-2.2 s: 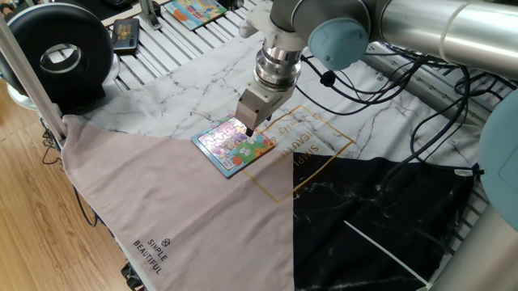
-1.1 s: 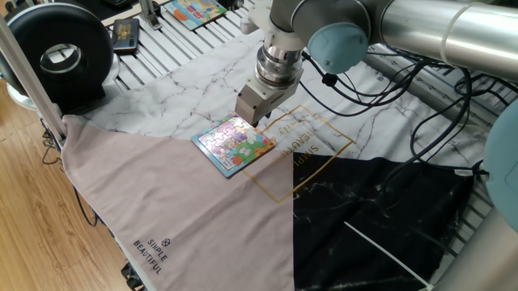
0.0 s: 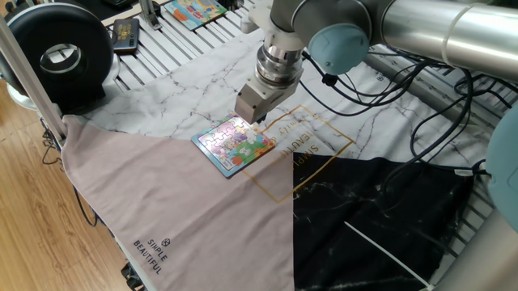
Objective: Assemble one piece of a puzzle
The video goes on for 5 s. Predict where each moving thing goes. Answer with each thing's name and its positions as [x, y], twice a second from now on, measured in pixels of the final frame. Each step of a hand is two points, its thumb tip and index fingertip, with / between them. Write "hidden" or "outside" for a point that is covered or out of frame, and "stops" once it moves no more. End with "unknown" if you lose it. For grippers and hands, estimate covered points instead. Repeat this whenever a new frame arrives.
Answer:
human hand: outside outside outside [138, 14]/[100, 16] [134, 22]/[107, 25] [138, 24]/[108, 27] outside outside outside outside outside

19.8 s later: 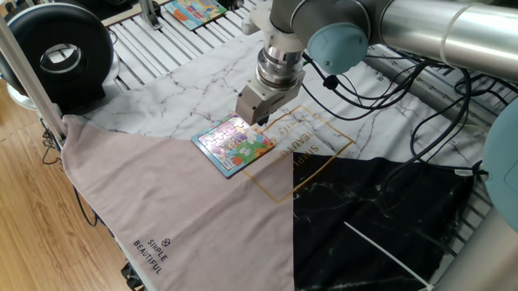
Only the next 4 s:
human hand: outside outside outside [143, 29]/[131, 39] [149, 34]/[138, 48] outside outside outside outside

